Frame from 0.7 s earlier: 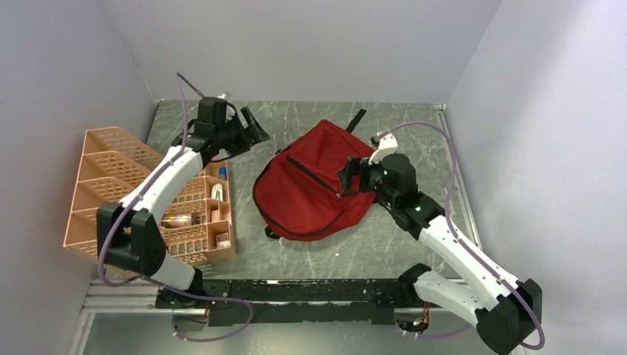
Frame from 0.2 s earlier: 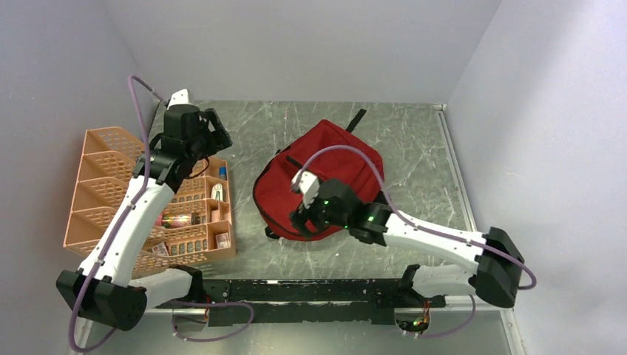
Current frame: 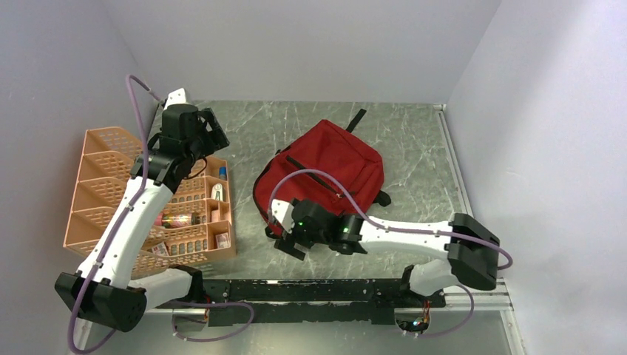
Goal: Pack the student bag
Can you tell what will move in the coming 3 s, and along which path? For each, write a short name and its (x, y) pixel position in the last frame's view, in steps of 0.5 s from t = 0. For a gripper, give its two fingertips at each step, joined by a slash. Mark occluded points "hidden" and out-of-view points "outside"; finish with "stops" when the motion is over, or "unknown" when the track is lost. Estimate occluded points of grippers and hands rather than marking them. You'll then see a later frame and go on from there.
red backpack: (317, 180) (319, 178) (326, 159) (329, 146) stops
robot's left gripper: (199, 145)/(223, 134) (198, 147)/(223, 136) (198, 148)/(223, 138) (200, 154)/(224, 145) (202, 160)/(228, 152) (192, 144)/(222, 139) (195, 154)/(225, 149)
robot's right gripper: (287, 246)/(297, 219) (295, 221)/(300, 210) (319, 149)/(319, 149) (322, 120)/(322, 120) (295, 139)/(312, 134) (342, 142)/(371, 142) (356, 168)/(385, 170)

